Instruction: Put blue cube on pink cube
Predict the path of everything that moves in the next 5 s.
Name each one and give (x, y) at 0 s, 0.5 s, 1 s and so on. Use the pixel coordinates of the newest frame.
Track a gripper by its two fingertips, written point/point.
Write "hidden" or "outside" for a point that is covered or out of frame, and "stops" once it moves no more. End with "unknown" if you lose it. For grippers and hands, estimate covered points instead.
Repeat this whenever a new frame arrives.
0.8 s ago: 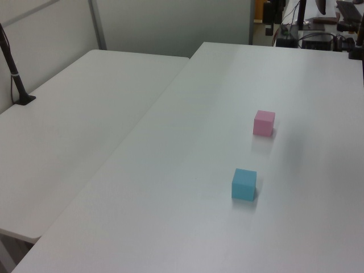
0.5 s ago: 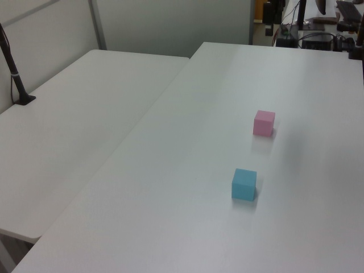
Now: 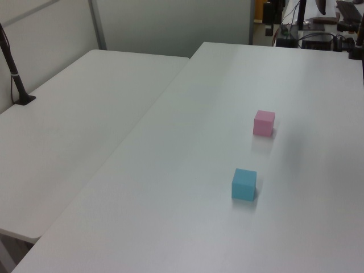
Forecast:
blue cube: (244, 184) (244, 184) (244, 184) (244, 184) (244, 184) (244, 184) (244, 184) (244, 185) (244, 180) (246, 156) (249, 107)
gripper: (278, 25)/(269, 36) (278, 25)/(269, 36) (271, 34)/(265, 45) (268, 61)/(264, 75) (265, 92)/(260, 109) (252, 142)/(246, 161) (250, 164)/(245, 184) (247, 175)/(241, 195) (246, 180)/(242, 194) (248, 150)/(244, 164) (251, 100)/(247, 112)

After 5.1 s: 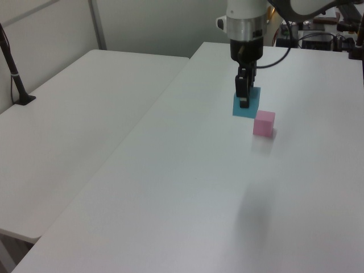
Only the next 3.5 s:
blue cube: (247, 102) (249, 79) (257, 84) (264, 101) (265, 104) (265, 108) stops
gripper: (249, 96)/(245, 107) (252, 75)/(247, 84) (259, 80)/(254, 88) (266, 97)/(262, 105) (267, 99)/(264, 108) (268, 96)/(263, 110) (265, 89)/(259, 102) (269, 48)/(264, 60)

